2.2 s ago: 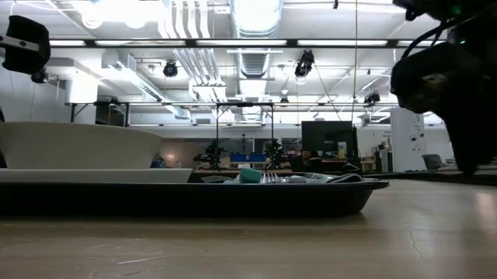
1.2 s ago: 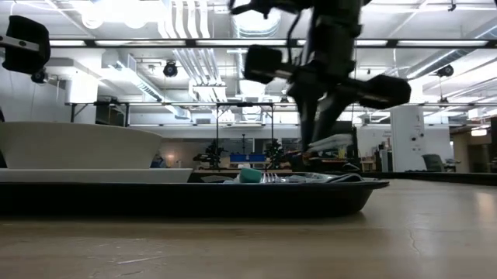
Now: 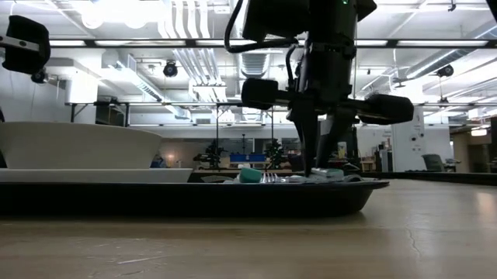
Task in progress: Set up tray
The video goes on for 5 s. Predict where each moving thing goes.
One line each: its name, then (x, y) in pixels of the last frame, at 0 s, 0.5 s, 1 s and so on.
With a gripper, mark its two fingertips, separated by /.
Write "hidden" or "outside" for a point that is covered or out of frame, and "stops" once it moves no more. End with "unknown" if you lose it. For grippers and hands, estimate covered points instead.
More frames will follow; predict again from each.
robot's right gripper: (313, 176)/(314, 177) (315, 197)/(316, 197) (311, 195)/(314, 196) (305, 192)/(318, 194) (300, 163)/(311, 166) (278, 141)/(287, 145) (278, 140)/(284, 142) (273, 99)/(271, 100) (324, 70)/(316, 73) (382, 25)/(373, 28) (403, 7)/(395, 9)

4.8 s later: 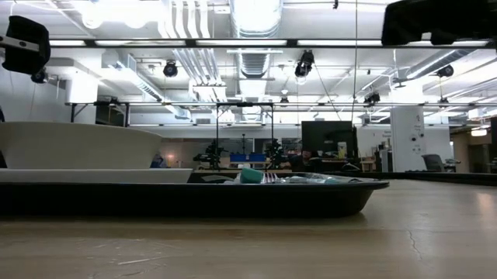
robot's right gripper: (395, 13)/(385, 16) outside (425, 1)/(416, 3) (417, 77)/(409, 76) (405, 93)/(399, 91) stops

